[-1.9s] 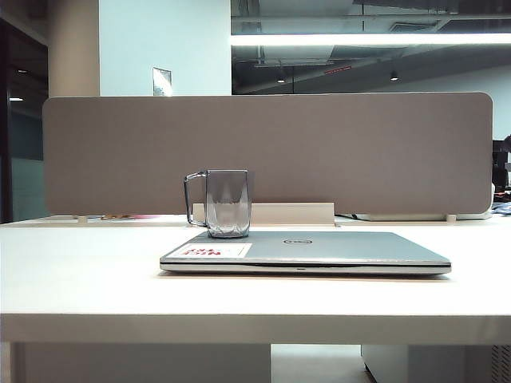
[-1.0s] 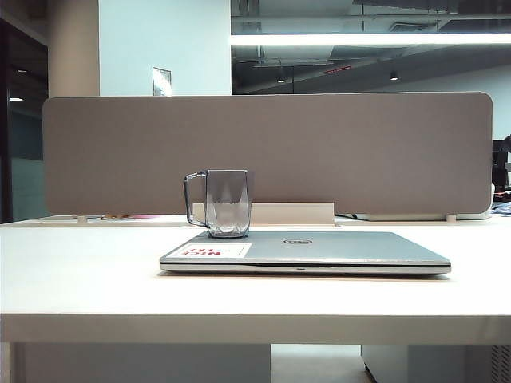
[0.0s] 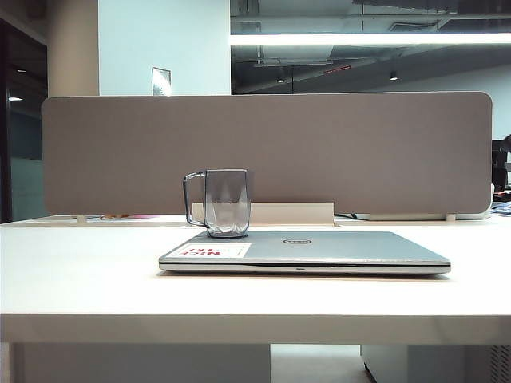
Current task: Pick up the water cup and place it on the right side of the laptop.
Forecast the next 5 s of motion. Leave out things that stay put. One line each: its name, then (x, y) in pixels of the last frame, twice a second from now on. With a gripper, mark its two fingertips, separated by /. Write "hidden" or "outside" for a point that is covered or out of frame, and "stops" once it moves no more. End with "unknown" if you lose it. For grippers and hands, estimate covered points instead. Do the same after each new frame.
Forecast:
clear glass mug: (223, 203) (223, 203) (223, 203) (223, 203) (223, 203) (223, 203) (223, 203) (223, 203) (223, 203) (233, 198) (247, 193)
robot's left gripper: outside outside (26, 38)/(27, 37) (123, 117)/(124, 117) (157, 192)/(167, 190) (173, 192)/(187, 191) (184, 192)/(198, 190) (190, 200)/(203, 198) (192, 197)/(200, 196) (194, 194)/(199, 194) (214, 185)/(215, 185)

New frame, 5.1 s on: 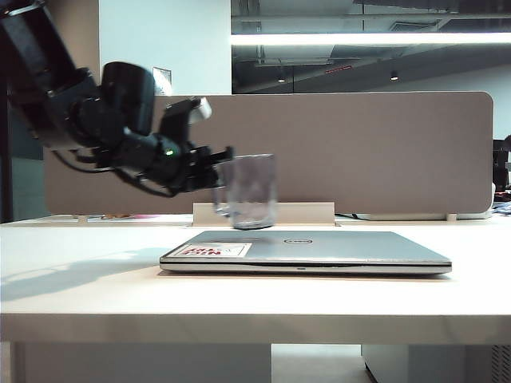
clear glass mug: (249, 191) (329, 174) (397, 167) (440, 168) (466, 190) (479, 206) (481, 220) (485, 224) (490, 227) stops
robot's left gripper: (224, 182)/(226, 182) (336, 149)/(337, 149) (386, 154)/(387, 153) (415, 162)/(416, 162) (432, 176)/(434, 176) (441, 197)/(443, 197) (438, 208)/(441, 208) (438, 211)/(440, 211) (433, 219)/(463, 217) (431, 209)/(456, 208) (403, 211)/(428, 213)

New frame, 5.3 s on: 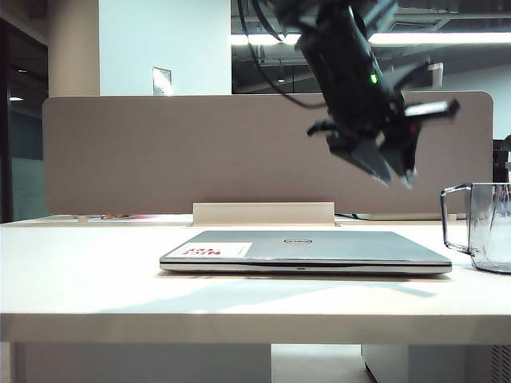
robot's left gripper: (393, 182)/(414, 183) (382, 152)/(389, 152) (372, 169)/(379, 169) (360, 140)/(366, 139) (348, 127)/(354, 126) (327, 79)/(328, 79) (300, 69)/(301, 69) (258, 83)/(259, 82) (243, 81)/(244, 81) stops
robot's right gripper: outside outside outside (509, 194)/(509, 194) outside outside outside outside (483, 208)/(485, 208) (454, 221)/(476, 222) (444, 225)/(465, 226)

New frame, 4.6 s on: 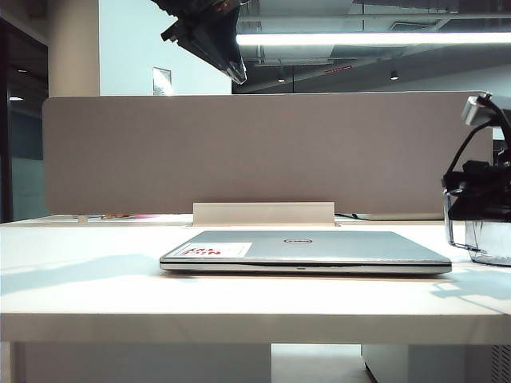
clear glass mug: (489, 224) (489, 224) (489, 224) (489, 223) (488, 221) (474, 191) (496, 178) (505, 188) (504, 210) (498, 221) (491, 224)
robot's right gripper: (450, 221)/(472, 222) (440, 222)/(461, 223) (440, 217)/(460, 216) (433, 227)/(453, 227) (445, 221)/(447, 221) (432, 194)/(435, 194) (485, 158)/(487, 160) (483, 174)/(485, 174) (481, 218)/(482, 218) (472, 225)/(473, 225) (463, 230)/(464, 230)

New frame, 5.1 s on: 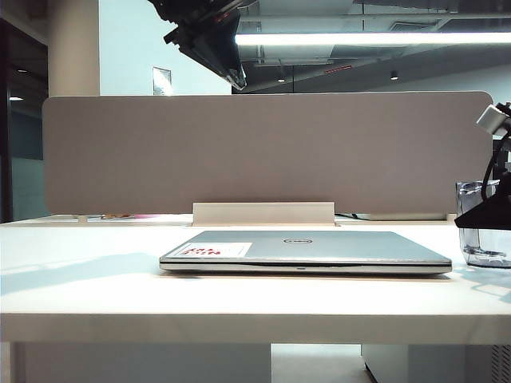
robot's left gripper: (244, 86)/(244, 86) (244, 86)/(244, 86) (244, 86)/(244, 86) (244, 86)/(244, 86) (244, 86)/(244, 86) (251, 87)/(252, 86) (340, 141)/(341, 140) (446, 192)/(447, 192) (471, 194)/(473, 194) (495, 213)/(497, 212) (472, 218)/(473, 218)
robot's right gripper: (461, 233)/(463, 233) (461, 233)/(463, 232) (466, 252)/(475, 251) (469, 229)/(483, 229) (485, 233)/(503, 234) outside outside outside outside outside outside

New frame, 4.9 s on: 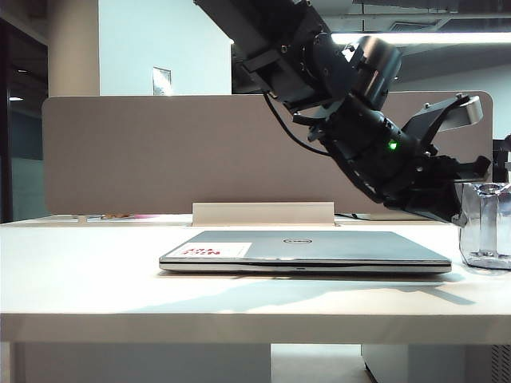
clear glass mug: (489, 226) (489, 226) (489, 226) (489, 226) (489, 226) (489, 226) (489, 226) (489, 226) (489, 226) (492, 226) (500, 225)
robot's left gripper: (469, 222)/(471, 223) (474, 212)/(475, 213) (489, 213)/(490, 213) (476, 206)/(477, 206) (490, 204)/(491, 204) (468, 214)/(469, 214) (371, 138)/(372, 138) (265, 118)/(265, 118) (246, 128)/(246, 128) stops
robot's right gripper: outside outside outside outside outside outside outside (478, 181)/(479, 181) (444, 206)/(446, 206) (473, 211)/(474, 211) (505, 219)/(507, 219)

